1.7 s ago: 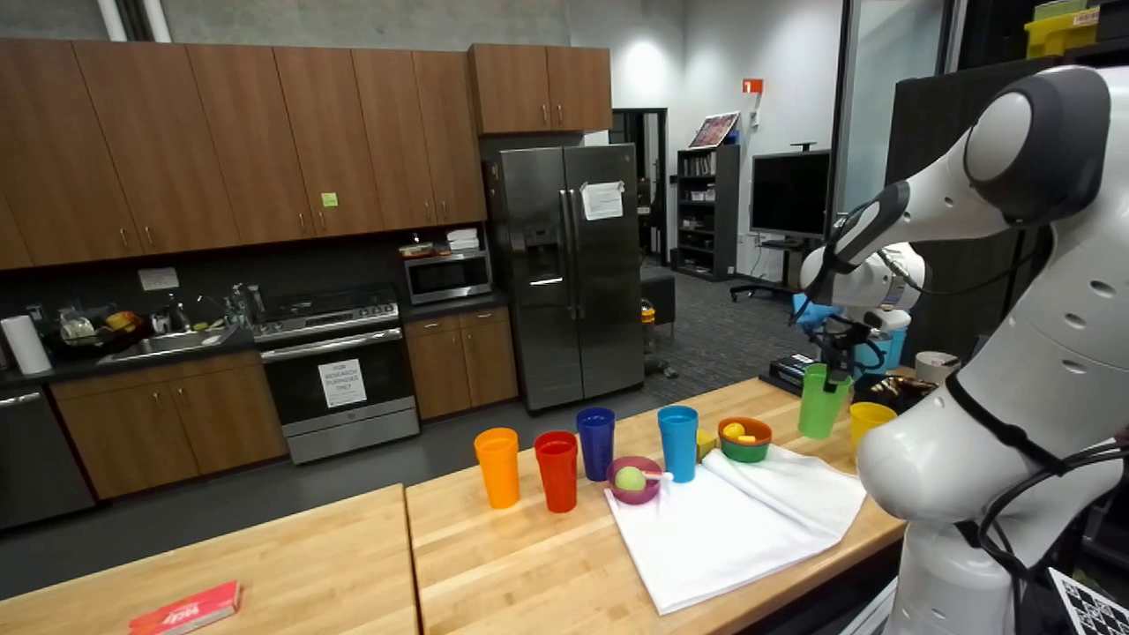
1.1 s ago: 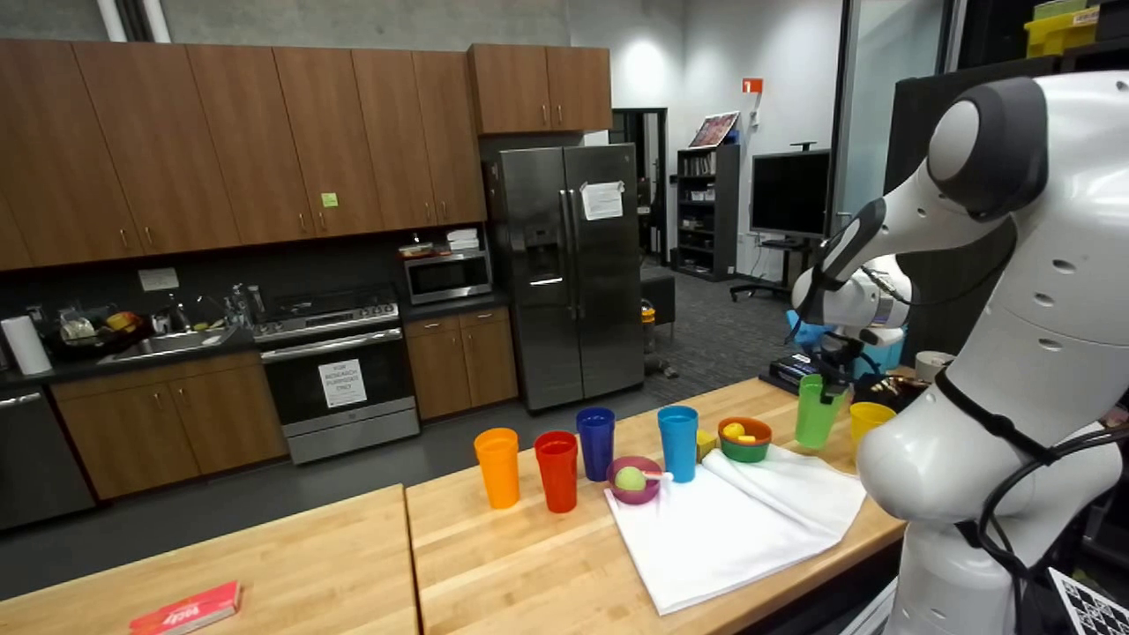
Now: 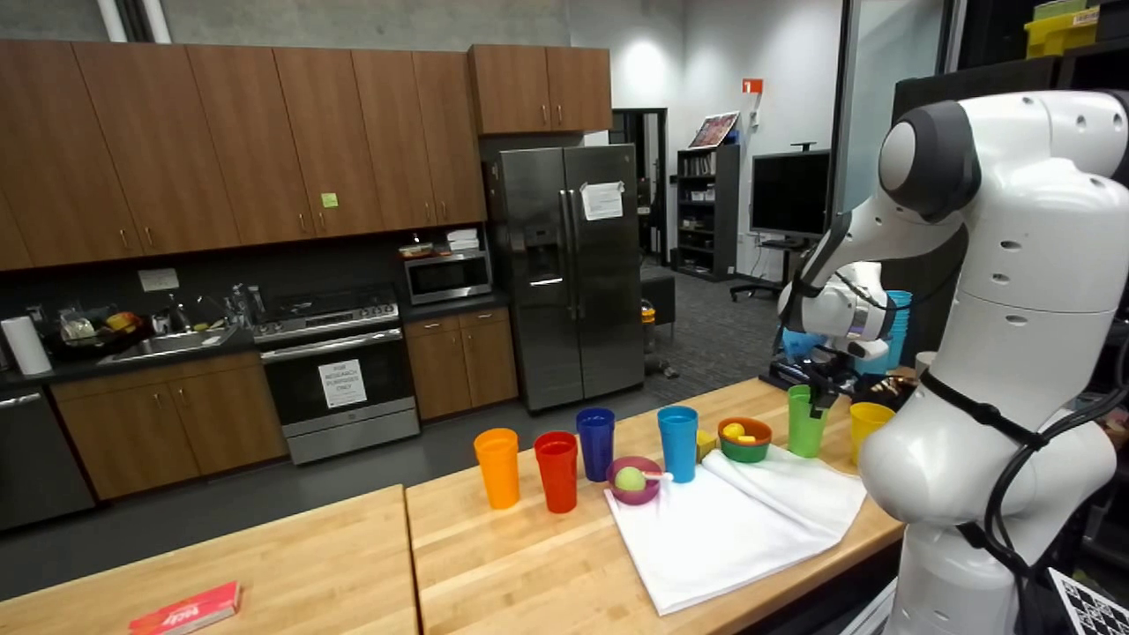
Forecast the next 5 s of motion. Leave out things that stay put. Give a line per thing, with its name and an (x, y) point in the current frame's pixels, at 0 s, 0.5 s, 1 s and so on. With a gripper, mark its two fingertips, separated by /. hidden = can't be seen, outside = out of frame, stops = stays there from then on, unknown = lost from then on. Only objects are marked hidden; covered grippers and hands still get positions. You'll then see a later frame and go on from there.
gripper: (815, 418)/(813, 411) (827, 410)/(814, 394) (815, 372)/(787, 351) (773, 374)/(739, 354) (773, 374)/(737, 356) (759, 372)/(714, 363) (746, 366)/(699, 364) (747, 367)/(700, 364) (726, 375)/(682, 383) (674, 376)/(639, 392) (640, 391)/(614, 412)

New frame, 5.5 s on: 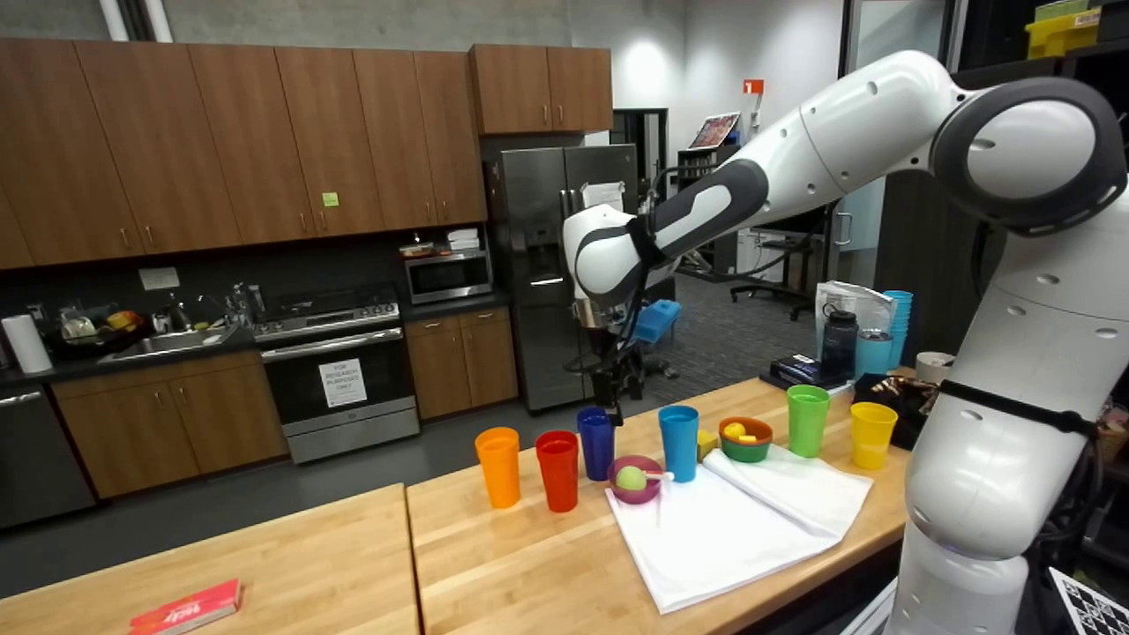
gripper: (636, 401)/(618, 425) (605, 404)/(606, 428) (551, 409)/(563, 434) (522, 430)/(541, 454) (521, 442)/(540, 465) (508, 433)/(527, 458) (496, 432)/(515, 458) (497, 423)/(515, 448) (504, 443)/(520, 467) (509, 462)/(522, 479) (515, 472)/(517, 475)

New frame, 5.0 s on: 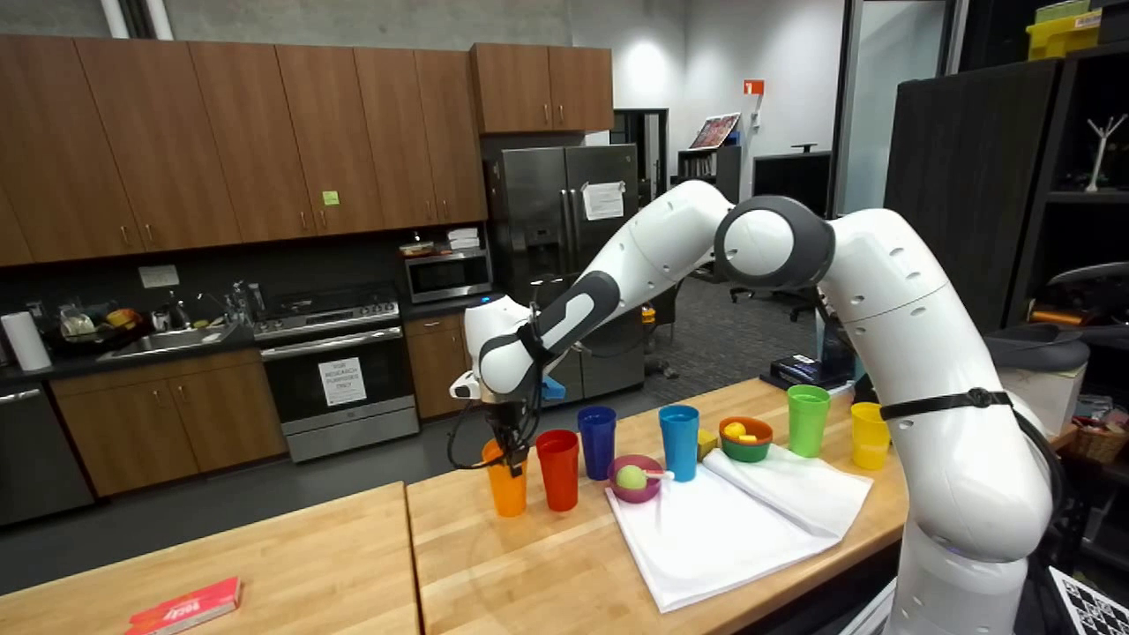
orange plastic cup: (506, 476) (514, 448) (555, 397) (624, 365) (685, 362) (732, 392) (742, 430) (734, 444) (730, 452) (728, 460) (728, 468)
red plastic cup: (558, 471) (561, 470) (578, 472) (592, 503) (553, 557) (471, 601) (369, 621) (279, 619) (211, 607) (200, 599) (212, 607)
gripper: (515, 472)/(517, 475) (518, 440)/(519, 441) (559, 390)/(560, 391) (629, 356)/(629, 357) (685, 351)/(685, 352) (736, 382)/(736, 383) (739, 424)/(738, 425) (729, 435)/(728, 436) (725, 442)/(725, 443) (723, 453)/(723, 454) (722, 459)/(722, 460)

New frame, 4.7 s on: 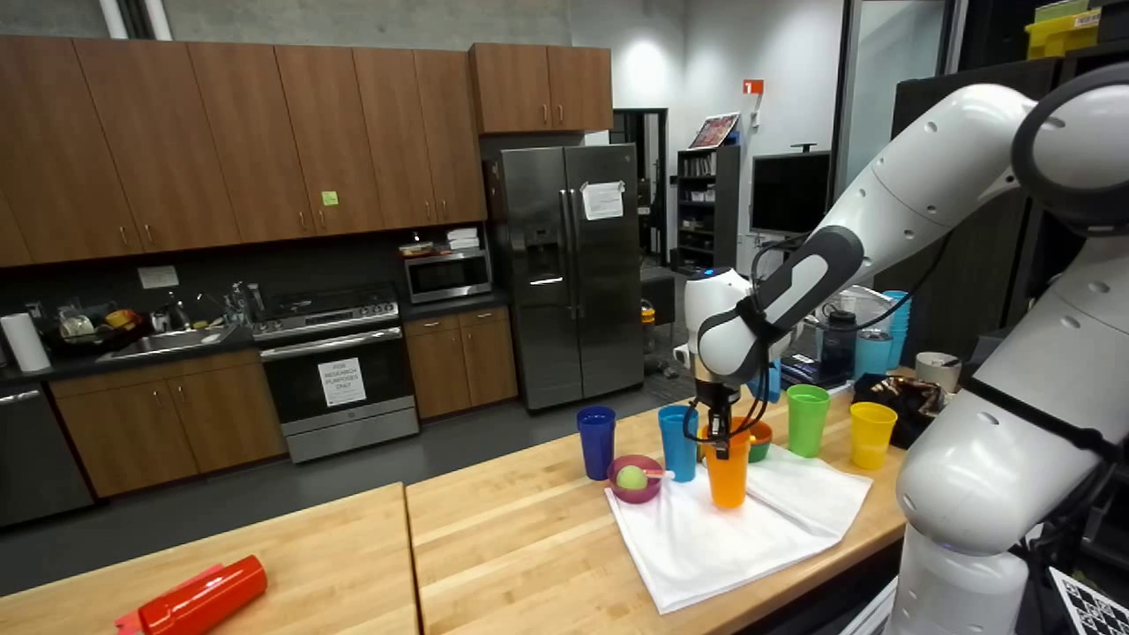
red plastic cup: (201, 600) (221, 613) (263, 619) (297, 622) (327, 623) (373, 619) (424, 614) (448, 611) (436, 614) (405, 618) (372, 620)
gripper: (723, 457)/(723, 458) (725, 458)/(725, 460) (727, 454)/(725, 463) (721, 432)/(720, 455) (667, 400)/(679, 430) (591, 399)/(615, 426) (535, 437)/(563, 457) (520, 485)/(551, 497) (521, 534)/(558, 541) (479, 551)/(517, 563) (458, 548)/(494, 566)

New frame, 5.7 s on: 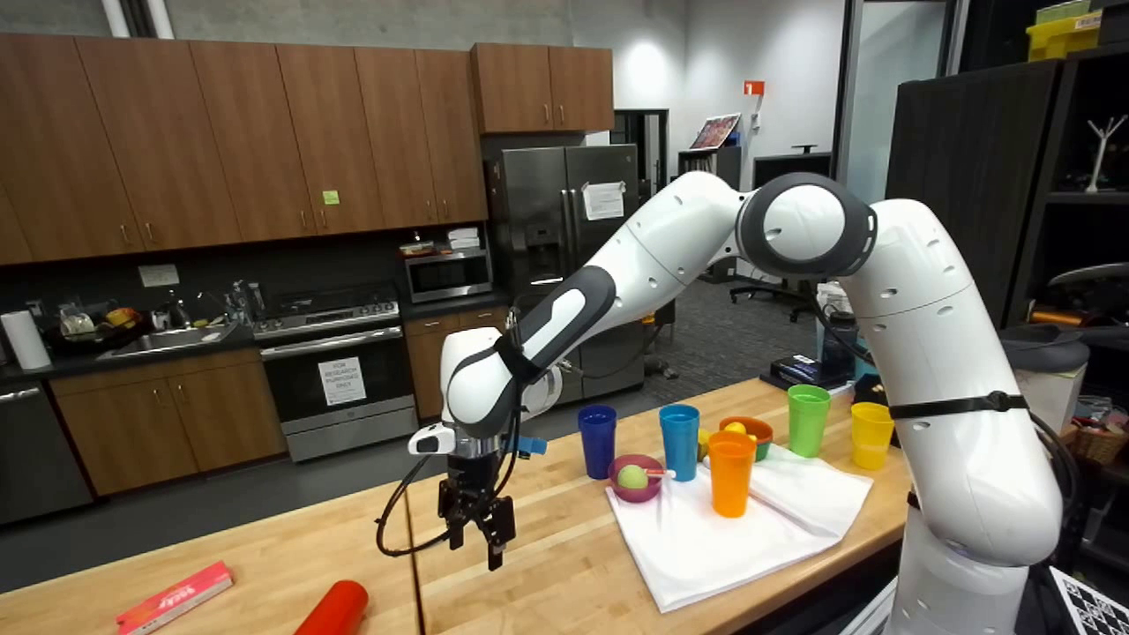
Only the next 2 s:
red plastic cup: (328, 623) (347, 623) (388, 621) (417, 616) (434, 614)
gripper: (458, 547)/(494, 566) (466, 561)/(513, 571) (451, 570)/(507, 573) (436, 570)/(494, 573) (417, 608)/(475, 607)

